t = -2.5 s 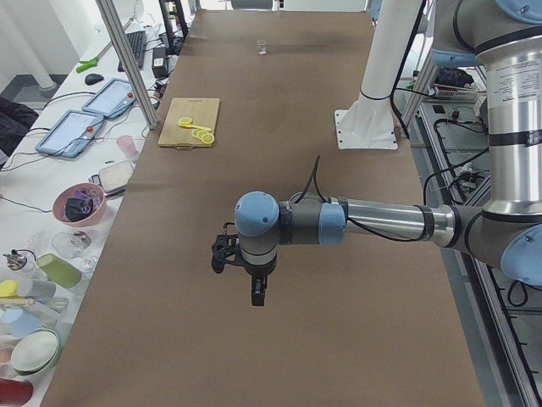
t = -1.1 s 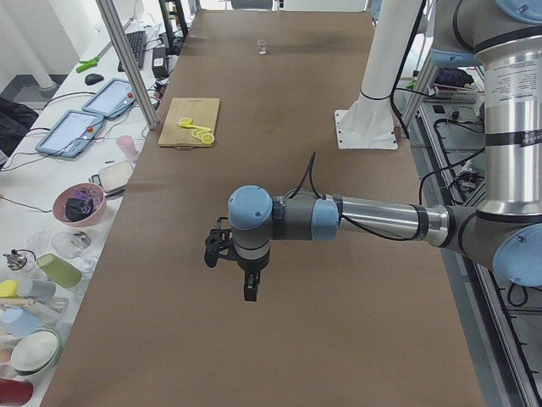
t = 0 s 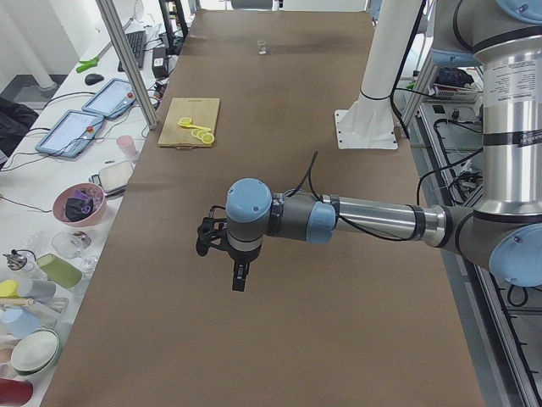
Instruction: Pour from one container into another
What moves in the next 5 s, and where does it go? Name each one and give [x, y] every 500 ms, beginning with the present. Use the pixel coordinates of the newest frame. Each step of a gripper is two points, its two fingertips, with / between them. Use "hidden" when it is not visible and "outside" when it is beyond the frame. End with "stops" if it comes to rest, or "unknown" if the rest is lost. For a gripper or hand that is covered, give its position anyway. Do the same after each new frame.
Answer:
robot's left gripper: [241, 286]/[247, 255] [227, 275]/[233, 245] [215, 253]/[221, 223] [212, 223]/[217, 197] [211, 200]/[217, 178] [219, 192]/[225, 172] [233, 191]/[237, 173] [241, 199]/[243, 180] [248, 203]/[249, 183] [251, 210]/[252, 190] [253, 214]/[253, 194]
robot's right gripper: [283, 11]/[283, 5] [282, 11]/[283, 5] [278, 11]/[278, 5] [269, 17]/[267, 10] [265, 25]/[260, 19] [267, 28]/[261, 21] [266, 30]/[259, 23] [266, 33]/[257, 28] [266, 37]/[258, 32] [264, 40]/[256, 35] [262, 45]/[254, 40]

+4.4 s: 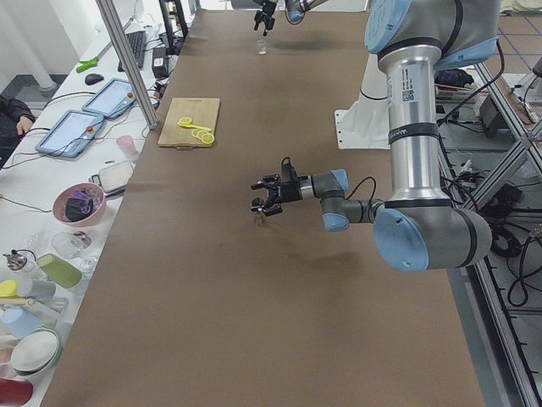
steel jigger: [258, 211] [258, 211] [258, 211] [258, 211] [258, 211] [258, 211] [258, 211] [258, 209] [258, 198] [259, 187] [257, 171]
robot's left gripper: [251, 208]/[251, 188] [253, 213]/[253, 193] [253, 218]/[253, 198] [253, 221]/[253, 202] [254, 221]/[254, 204] [254, 221]/[254, 206] [253, 219]/[253, 210] [253, 216]/[253, 212] [252, 209]/[252, 204] [254, 194]/[254, 190] [255, 177]/[256, 173]
robot's right gripper: [265, 39]/[257, 34] [261, 44]/[253, 39] [263, 46]/[254, 41] [265, 47]/[256, 42] [266, 51]/[258, 45] [268, 52]/[259, 47] [268, 53]/[260, 48] [267, 55]/[259, 50] stops

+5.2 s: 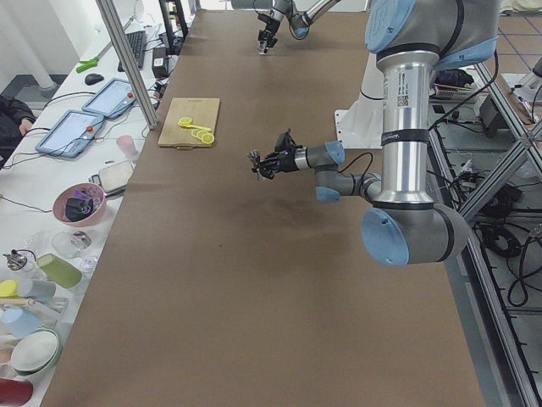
steel jigger: [257, 165] [252, 147] [247, 131] [241, 117] [235, 107] hidden hidden hidden hidden hidden hidden
small clear glass: [263, 47] [259, 45] [254, 46] [247, 48] [243, 50] [245, 50] [248, 50] [251, 51] [254, 53] stops
robot's left gripper: [252, 170]/[254, 167] [247, 150]/[250, 147] [244, 133]/[247, 131] [236, 120]/[240, 119] [230, 111]/[234, 111] [231, 102]/[235, 102] [241, 94]/[245, 94] [248, 89]/[252, 89] stops
robot's right gripper: [265, 56]/[260, 53] [263, 53]/[258, 51] [258, 54]/[252, 53] [251, 57]/[244, 56] [247, 59]/[240, 57] [249, 59]/[241, 57] [254, 59]/[246, 56] [256, 60]/[248, 58] [262, 61]/[254, 59] [265, 65]/[256, 63] [262, 67]/[253, 65]

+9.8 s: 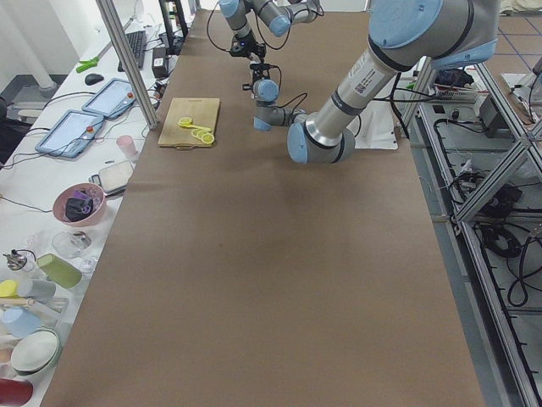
steel jigger: hidden hidden hidden hidden hidden hidden hidden [255, 132] [249, 149] [242, 165] [240, 180]
small clear glass: [255, 59] [253, 51] [252, 40] [252, 32] [255, 36] [254, 38] [253, 39] [253, 41] [254, 46] [255, 51] [256, 54]
robot's left gripper: [253, 87]/[257, 87] [253, 87]/[257, 87] [253, 87]/[257, 87] [253, 87]/[257, 87] [254, 91]/[258, 91] [254, 104]/[258, 103] [254, 116]/[258, 116] [252, 134]/[256, 133] [244, 154]/[247, 151] [234, 171]/[236, 168] [234, 188]/[236, 184]
robot's right gripper: [264, 65]/[256, 65] [264, 62]/[256, 62] [259, 51]/[250, 50] [259, 42]/[251, 41] [259, 46]/[251, 44] [263, 44]/[256, 41] [261, 45]/[256, 41] [255, 50]/[250, 47] [256, 56]/[251, 53] [259, 61]/[253, 58] [260, 63]/[254, 60]

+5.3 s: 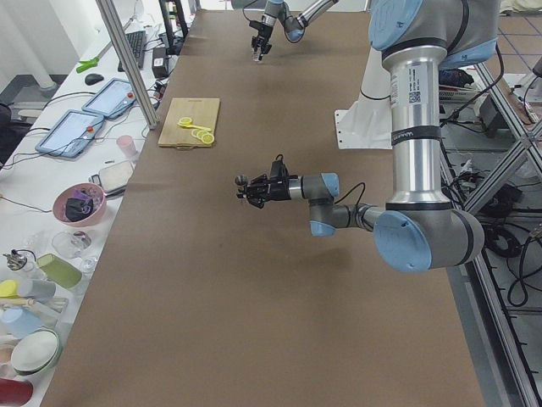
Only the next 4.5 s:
steel jigger: [242, 189] [245, 198] [249, 205] [250, 207] [251, 209] [251, 210] [252, 211] stops
robot's left gripper: [237, 194]/[238, 190] [240, 204]/[241, 199] [243, 212]/[243, 208] [245, 213]/[246, 209] [245, 215]/[246, 211] [245, 215]/[246, 211] [245, 216]/[246, 212] [246, 216]/[246, 212] [246, 217]/[247, 211] [246, 220]/[248, 208]
robot's right gripper: [260, 63]/[255, 60] [260, 64]/[255, 61] [261, 64]/[256, 61] [264, 63]/[254, 58] [265, 62]/[256, 56] [274, 56]/[264, 51] [279, 49]/[270, 45] [284, 39]/[279, 34] [284, 29]/[283, 23] [284, 16]/[287, 10]

